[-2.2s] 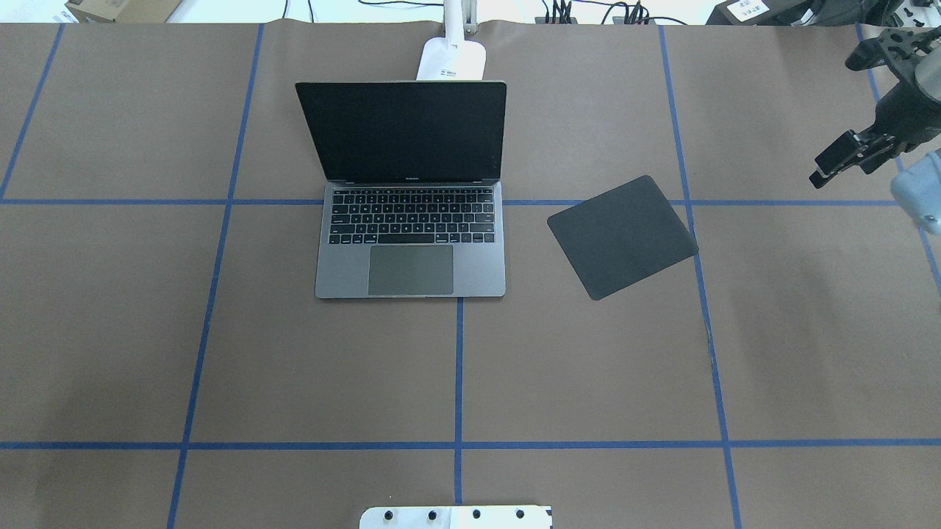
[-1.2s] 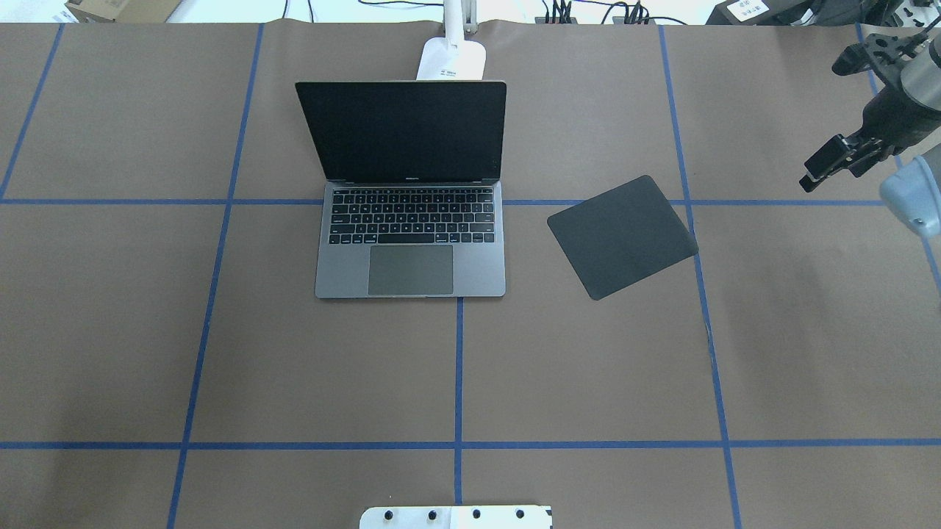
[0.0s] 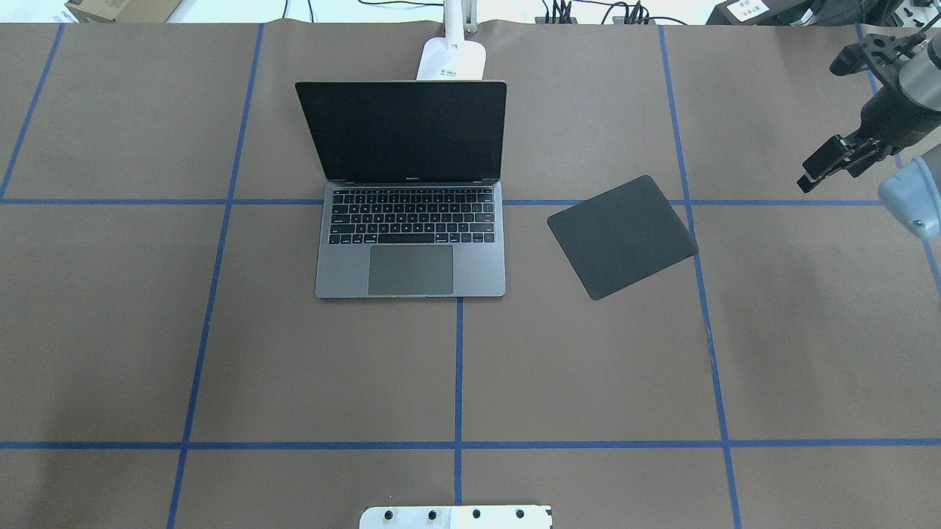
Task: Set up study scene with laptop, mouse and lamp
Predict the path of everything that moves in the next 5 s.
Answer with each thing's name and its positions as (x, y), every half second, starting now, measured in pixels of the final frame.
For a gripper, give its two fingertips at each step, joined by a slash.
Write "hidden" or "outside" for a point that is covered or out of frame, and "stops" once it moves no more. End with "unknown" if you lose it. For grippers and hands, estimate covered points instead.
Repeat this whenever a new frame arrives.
white computer mouse: hidden hidden hidden hidden hidden hidden hidden hidden hidden (124, 522) (226, 462)
robot's left gripper: outside outside outside outside outside outside outside outside outside outside (223, 463)/(257, 466)
robot's right gripper: (803, 187)/(851, 174) (801, 188)/(849, 175) (800, 189)/(848, 176) (797, 190)/(844, 176) (794, 189)/(842, 176) (794, 189)/(841, 176) (793, 191)/(840, 179) (786, 198)/(833, 186) (779, 193)/(826, 181) stops

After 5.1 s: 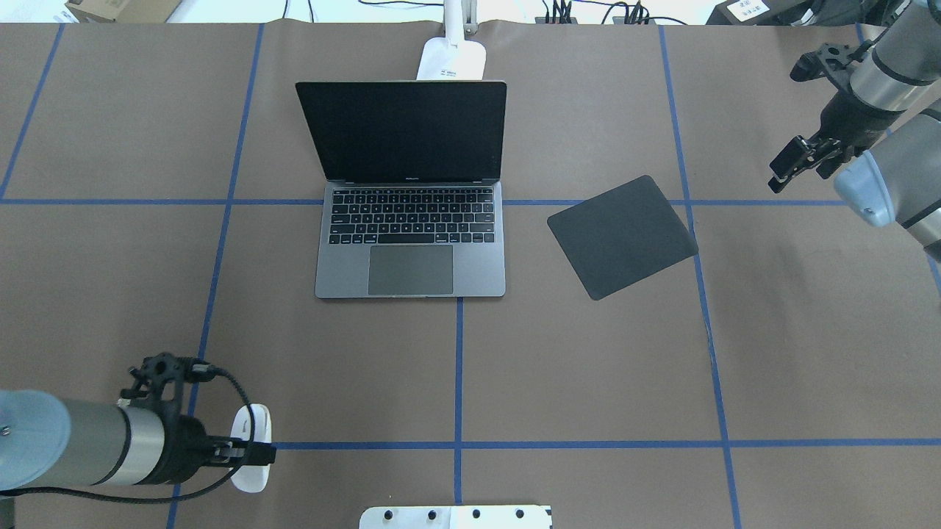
white computer mouse: (251, 447) (356, 388) (458, 329) (539, 274) (585, 241) (593, 238) (597, 245) (602, 256) (603, 261) hidden (603, 262)
robot's left gripper: (253, 442)/(288, 444) (370, 376)/(409, 377) (484, 303)/(522, 300) (551, 258)/(586, 253) (570, 248)/(605, 243) (572, 246)/(606, 240) (578, 252)/(612, 246) (583, 265)/(617, 259) (583, 267)/(622, 261) (591, 261)/(638, 257) (562, 233)/(613, 229)
robot's right gripper: (775, 188)/(822, 176) (779, 187)/(826, 175) (782, 187)/(829, 174) (782, 187)/(830, 174) (781, 186)/(829, 174) (781, 186)/(829, 174) (782, 185)/(830, 173) (783, 183)/(831, 171) (784, 179)/(832, 167) (784, 175)/(832, 164) (793, 165)/(841, 154)

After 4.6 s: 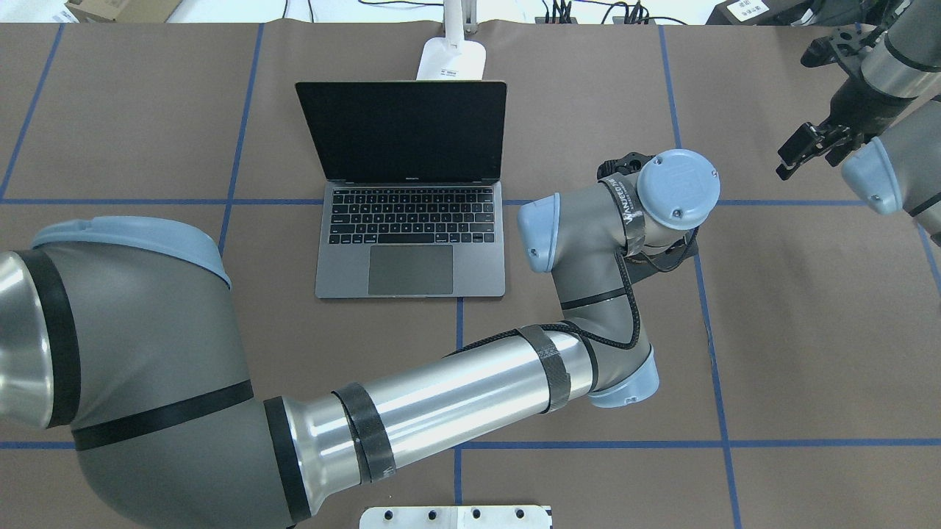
robot's left gripper: (595, 257)/(642, 252) (539, 228)/(592, 225) (346, 198)/(403, 204) (111, 146)/(163, 166) outside outside outside outside outside outside outside
robot's right gripper: (784, 175)/(832, 163) (796, 162)/(845, 151) (807, 154)/(859, 145) (858, 144)/(915, 140) (916, 171)/outside (932, 189)/outside (933, 191)/outside (928, 184)/outside (925, 195)/outside outside outside

